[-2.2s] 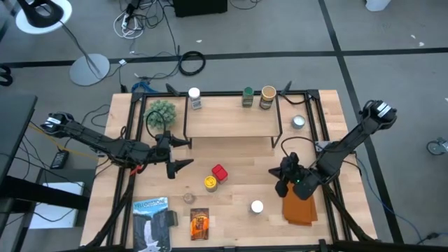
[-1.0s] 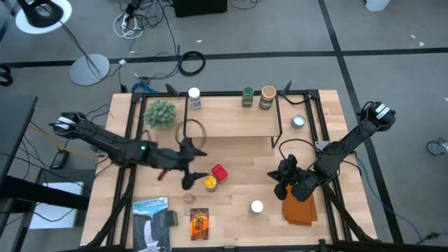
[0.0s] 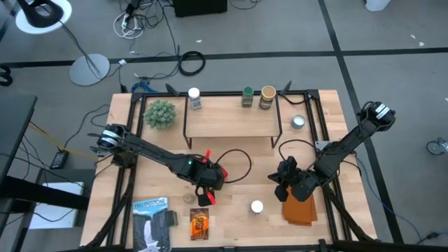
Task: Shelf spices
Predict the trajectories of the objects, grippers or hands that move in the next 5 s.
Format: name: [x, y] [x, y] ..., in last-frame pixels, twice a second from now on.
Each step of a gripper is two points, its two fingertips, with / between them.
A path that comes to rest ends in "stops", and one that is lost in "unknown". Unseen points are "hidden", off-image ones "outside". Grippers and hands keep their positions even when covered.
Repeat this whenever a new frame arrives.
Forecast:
yellow-lidded spice jar: hidden hidden hidden hidden [212, 111] [223, 106] [239, 110] [248, 110] stops
robot's left gripper: [210, 175]/[213, 194] [211, 176]/[213, 191] [210, 178]/[212, 188] [213, 148]/[213, 160] [208, 100]/[209, 111] [220, 98]/[221, 108] [237, 104]/[238, 114] [245, 104]/[246, 115] stops

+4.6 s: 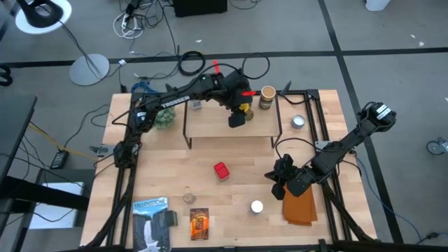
robot's left gripper: [244, 105]/[245, 115] [244, 105]/[245, 115] [244, 103]/[246, 117] [238, 99]/[240, 114] [230, 120]/[230, 120] [223, 152]/[223, 152] [200, 160]/[200, 160] [184, 162]/[184, 163] [185, 162]/[185, 163] [187, 163]/[187, 164] [189, 163]/[189, 164]
robot's right gripper: [265, 176]/[265, 175] [265, 176]/[265, 175] [265, 176]/[265, 175] [265, 176]/[265, 175] [264, 177]/[264, 177] [266, 182]/[266, 182] [267, 183]/[267, 183] [263, 177]/[263, 177] [260, 172]/[261, 172] [260, 172]/[260, 172] [250, 167]/[251, 164]

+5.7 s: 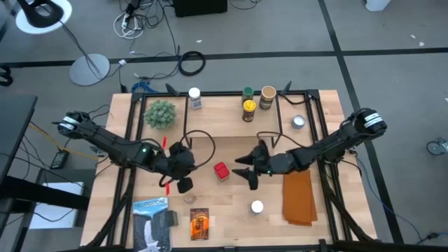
robot's right gripper: [232, 171]/[235, 161] [223, 169]/[230, 159] [222, 169]/[230, 160] [215, 171]/[221, 162] [212, 178]/[218, 166] [204, 177]/[210, 164] [203, 179]/[210, 162] [217, 172]/[228, 158] [217, 174]/[229, 162] [220, 171]/[223, 165] [221, 170]/[222, 167]

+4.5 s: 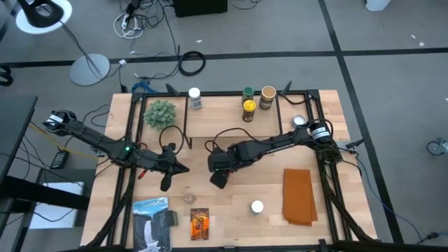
robot's right gripper: [219, 172]/[224, 164] [221, 170]/[222, 167] [219, 170]/[220, 170] [217, 173]/[217, 173] [210, 175]/[210, 175] [200, 186]/[200, 184] [198, 195]/[198, 182] [193, 206]/[192, 191] [189, 207]/[187, 192] [188, 206]/[186, 191] [187, 202]/[186, 194]

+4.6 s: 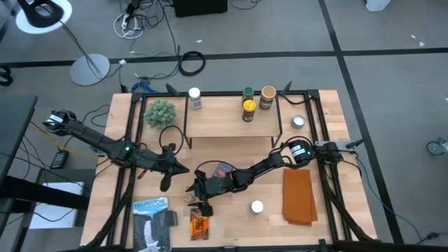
clear pinkish spice jar: [189, 198] [195, 194] [209, 187] [251, 169] [266, 144] [263, 125] [264, 122] stops
robot's right gripper: [188, 205]/[186, 192] [187, 203]/[186, 194] [205, 193]/[205, 184] [250, 178]/[253, 169] [263, 144]/[267, 137] [259, 125]/[264, 119] [261, 125]/[266, 117] [263, 122]/[269, 114] [265, 119]/[271, 110] [269, 115]/[275, 107] [267, 129]/[271, 121]

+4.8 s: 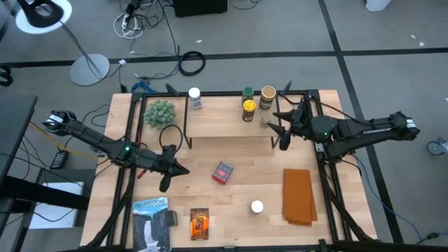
robot's right gripper: [268, 124]/[273, 114] [264, 142]/[264, 141] [256, 167]/[256, 167] [272, 183]/[272, 183] [276, 197]/[278, 192] [272, 204]/[278, 191] [273, 208]/[279, 195] [273, 198]/[277, 191] [266, 202]/[267, 202] [263, 214]/[263, 214] [257, 205]/[257, 205]

